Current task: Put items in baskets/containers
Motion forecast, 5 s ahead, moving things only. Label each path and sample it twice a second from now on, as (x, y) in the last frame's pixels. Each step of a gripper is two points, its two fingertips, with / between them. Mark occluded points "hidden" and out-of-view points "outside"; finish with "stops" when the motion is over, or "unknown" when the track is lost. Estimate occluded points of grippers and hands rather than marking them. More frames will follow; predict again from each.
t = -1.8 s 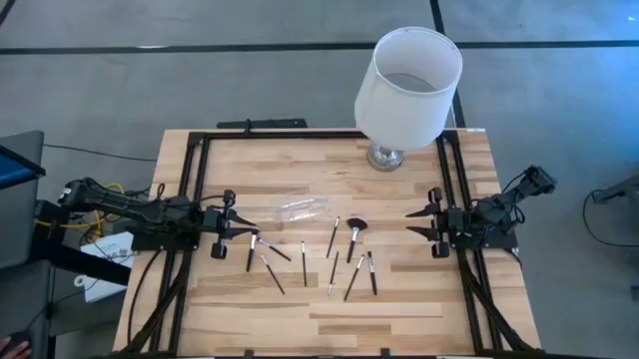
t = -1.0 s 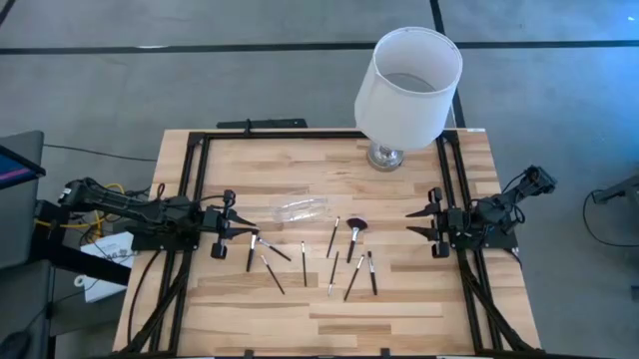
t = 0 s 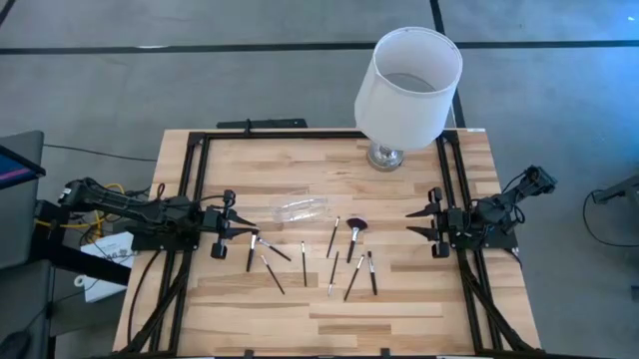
robot's left gripper: (256, 227)/(256, 229) (256, 227)/(256, 229) (256, 227)/(256, 229) (256, 227)/(256, 229) (256, 227)/(256, 229) (256, 226)/(255, 228) (255, 226)/(255, 228) (256, 207)/(257, 214) (252, 188)/(254, 197) (270, 189)/(274, 196) (276, 201)/(279, 209)

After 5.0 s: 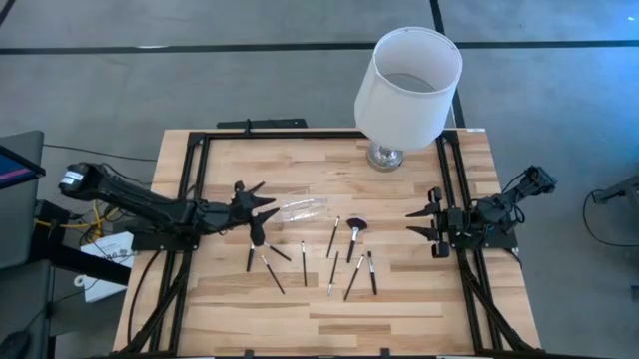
round makeup brush with black handle: (252, 250) (252, 250) (252, 250) (249, 247) (248, 246) (248, 244) (252, 226) (257, 207) (278, 195) (285, 201) (285, 203)
robot's left gripper: (276, 201)/(279, 209) (272, 213)/(275, 219) (255, 235)/(258, 240) (251, 237)/(254, 241) (249, 226)/(255, 231) (251, 223)/(254, 226) (260, 220)/(260, 220) (261, 194)/(261, 194) (285, 180)/(285, 180) (294, 195)/(294, 195) (293, 193)/(294, 197)
robot's right gripper: (407, 227)/(406, 217) (416, 217)/(414, 209) (417, 212)/(415, 203) (415, 207)/(414, 199) stops

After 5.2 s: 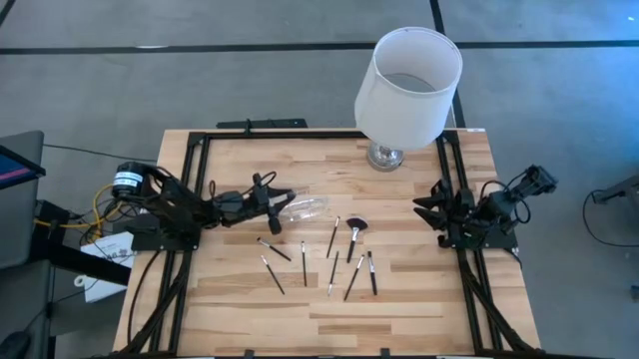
small makeup brush with silver ferrule: (372, 273) (372, 273) (372, 273) (372, 273) (372, 273) (372, 273) (372, 273) (372, 273) (374, 272) (379, 270) (345, 202)
robot's left gripper: (292, 191)/(295, 197) (280, 175)/(285, 186) (279, 176)/(283, 185) (280, 177)/(284, 186) (280, 178)/(284, 187) (280, 179)/(284, 188) (278, 175)/(283, 184) stops
robot's right gripper: (414, 209)/(413, 202) (398, 203)/(398, 196) (368, 207)/(370, 201) (336, 242)/(340, 237) (330, 262)/(333, 260) (334, 247)/(337, 244) (371, 273)/(378, 270) (368, 265)/(375, 261) (366, 261)/(373, 257) (372, 258)/(372, 258) (329, 188)/(331, 186)

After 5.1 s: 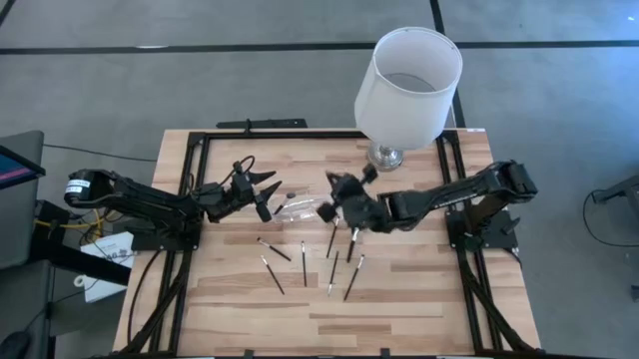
small makeup brush with silver ferrule: (336, 185) (316, 186) (315, 191) stops
robot's right gripper: (326, 174)/(327, 172) (307, 177)/(307, 176) (307, 183)/(310, 181) (306, 195)/(309, 191) (343, 232)/(347, 229) (353, 232)/(358, 229) (351, 227)/(355, 224) (351, 229)/(358, 225) (347, 229)/(358, 226) (349, 235)/(359, 233) (348, 228)/(358, 227)

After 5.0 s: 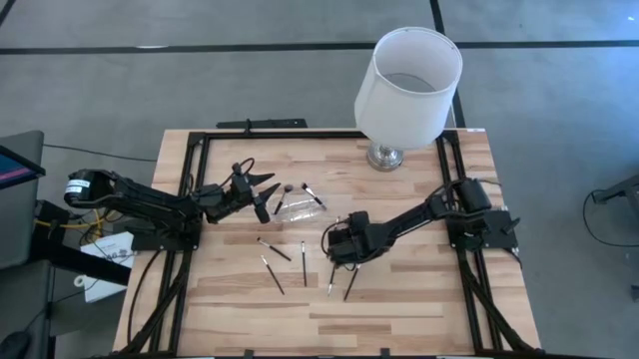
fan makeup brush: hidden hidden hidden hidden (352, 213) (355, 208) (346, 196) (323, 200) (312, 200) (301, 199) (293, 198)
robot's left gripper: (275, 175)/(280, 184) (275, 175)/(280, 183) (275, 175)/(280, 183) (275, 175)/(280, 183) (275, 175)/(280, 183) (275, 175)/(280, 183) (276, 176)/(281, 185) (284, 195)/(285, 204) (283, 197)/(282, 206) (281, 192)/(280, 202) (280, 191)/(279, 200)
robot's right gripper: (348, 228)/(358, 227) (353, 217)/(358, 216) (349, 215)/(358, 214) (349, 211)/(357, 208) (351, 207)/(355, 206) (351, 200)/(354, 199) (346, 192)/(348, 191) (313, 201)/(315, 199) (298, 197)/(299, 195) (292, 197)/(293, 195) (289, 200)/(291, 197)

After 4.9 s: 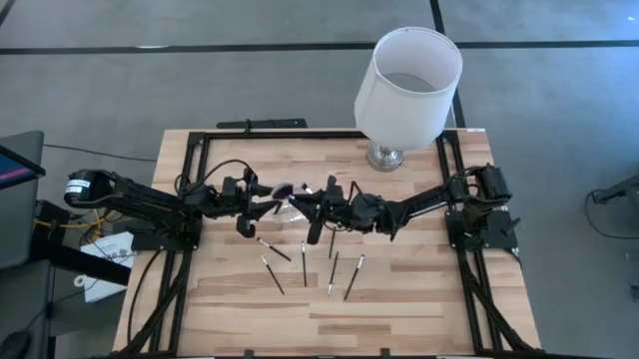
robot's left gripper: (279, 191)/(279, 201) (281, 190)/(280, 200) (289, 190)/(289, 199) (290, 192)/(290, 192) (293, 190)/(293, 190) (292, 191)/(292, 191) (291, 198)/(291, 198) (290, 195)/(291, 199) (284, 182)/(287, 190) stops
robot's right gripper: (289, 199)/(291, 197) (290, 198)/(291, 196) (289, 199)/(290, 197) (289, 200)/(291, 196) (295, 201)/(301, 191) (310, 201)/(319, 187) (306, 220)/(312, 206) (306, 224)/(312, 210) (317, 224)/(326, 215) (327, 225)/(338, 218) (329, 229)/(339, 224)

